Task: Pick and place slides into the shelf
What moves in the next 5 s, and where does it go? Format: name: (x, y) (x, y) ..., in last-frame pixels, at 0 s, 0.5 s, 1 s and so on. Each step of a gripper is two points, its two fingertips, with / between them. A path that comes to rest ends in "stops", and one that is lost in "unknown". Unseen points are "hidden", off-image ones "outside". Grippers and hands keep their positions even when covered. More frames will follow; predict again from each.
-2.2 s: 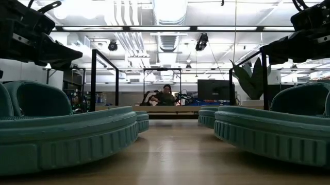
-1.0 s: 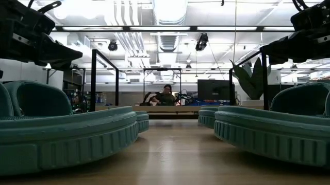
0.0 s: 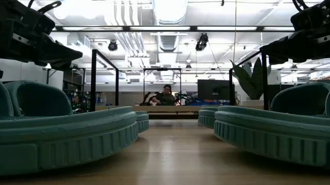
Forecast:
robot's left gripper: (80, 60)/(80, 60) (80, 59)/(80, 59) (81, 55)/(81, 55) (82, 46)/(82, 46) (77, 10)/(77, 9) outside (112, 1)/outside (112, 2)/outside outside outside outside
robot's right gripper: (261, 50)/(261, 50) (261, 50)/(261, 50) (261, 50)/(261, 50) (261, 47)/(260, 47) outside outside outside (243, 10)/(241, 22) (282, 18)/(284, 33) outside outside

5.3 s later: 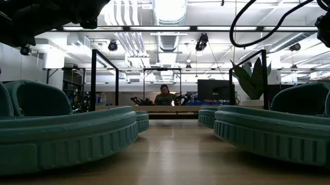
green slide sandal: (281, 108) (279, 108) (278, 108) (279, 108) (279, 108) (275, 110) (272, 111) (271, 110) (266, 112) (261, 109) (239, 52)
robot's right gripper: outside outside outside outside outside outside outside outside (323, 91)/(324, 96) (297, 75)/(297, 76) (257, 9)/(257, 9)

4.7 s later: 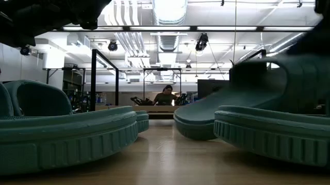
green slide sandal: (258, 98) (227, 22) (217, 9) (211, 1) (209, 1) (207, 1) (205, 1) (203, 1) (205, 8) (195, 19) (189, 24)
robot's left gripper: outside outside (138, 13)/(138, 21) (158, 8)/(160, 20) outside/(173, 8) (187, 2)/(188, 17) outside/(187, 14) (186, 6)/(187, 10) (182, 10)/(183, 14) (167, 25)/(167, 28) (163, 26)/(164, 28)
robot's right gripper: (285, 50)/(285, 50) outside outside outside outside outside outside outside outside outside outside

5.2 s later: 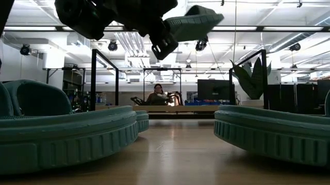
green slide sandal: (191, 25) (191, 20) (192, 16) (193, 14) (194, 12) (196, 11) (197, 10) (200, 6) (202, 1) (182, 2) (171, 8)
robot's left gripper: (165, 31)/(166, 33) (162, 36)/(163, 38) (158, 23)/(159, 26) (158, 19)/(159, 22) (159, 15)/(160, 18) (159, 14)/(160, 17) (157, 9)/(162, 17) outside outside outside outside
robot's right gripper: outside outside outside (233, 3)/outside (231, 14)/outside (228, 14)/(225, 6) (227, 14)/(226, 13) (229, 15)/(229, 14) outside (192, 8)/(192, 7) (187, 24)/(187, 23)

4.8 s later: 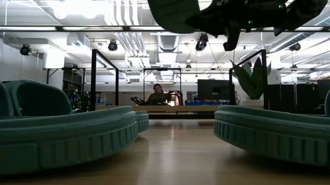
green slide sandal: (172, 6) (170, 10) (167, 14) (164, 17) (162, 17) (162, 19) (161, 20) (163, 16) (162, 14) (157, 13) (148, 14)
robot's right gripper: (186, 22)/(185, 21) (187, 32)/(187, 31) (189, 41)/(188, 40) (190, 44)/(189, 43) (190, 45)/(189, 44) (190, 48)/(190, 46) (190, 48)/(190, 46) (193, 45)/(194, 43) (195, 41)/(195, 39) (201, 48)/(204, 42) (200, 38)/(205, 39)

